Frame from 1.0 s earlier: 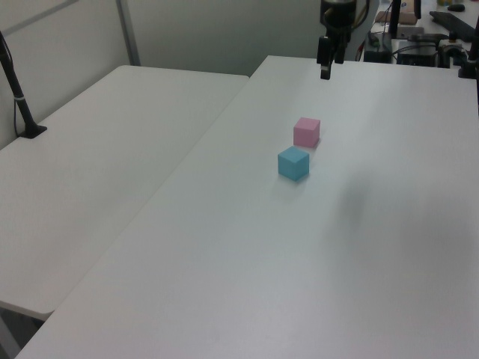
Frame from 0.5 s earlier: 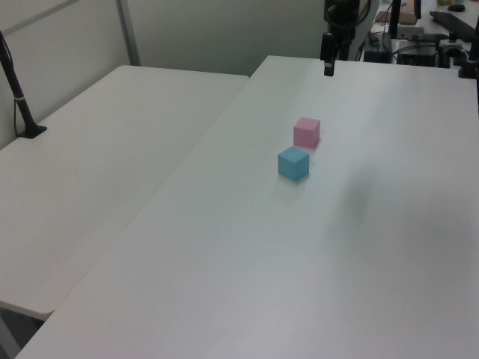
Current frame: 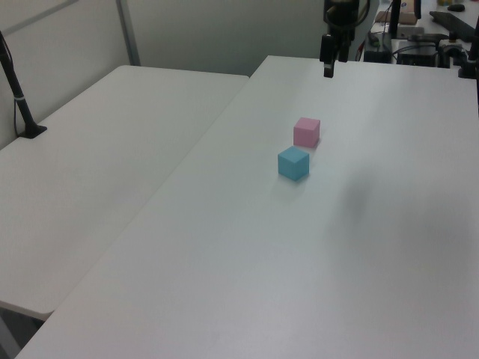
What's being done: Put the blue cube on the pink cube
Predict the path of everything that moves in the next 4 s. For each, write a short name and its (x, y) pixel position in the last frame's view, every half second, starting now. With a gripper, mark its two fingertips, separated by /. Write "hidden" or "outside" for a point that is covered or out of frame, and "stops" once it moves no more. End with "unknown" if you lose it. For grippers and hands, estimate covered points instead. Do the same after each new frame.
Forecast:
blue cube: (293, 163) (293, 163) (293, 163) (293, 163) (293, 163) (298, 138) (305, 119) (307, 114) (308, 114)
gripper: (343, 63)/(329, 77) (333, 93)/(318, 106) (317, 132)/(297, 145) (306, 149)/(285, 162) (302, 156)/(288, 166) (306, 117)/(297, 125) (312, 108)/(306, 116) (314, 102)/(306, 114) (312, 88)/(301, 102)

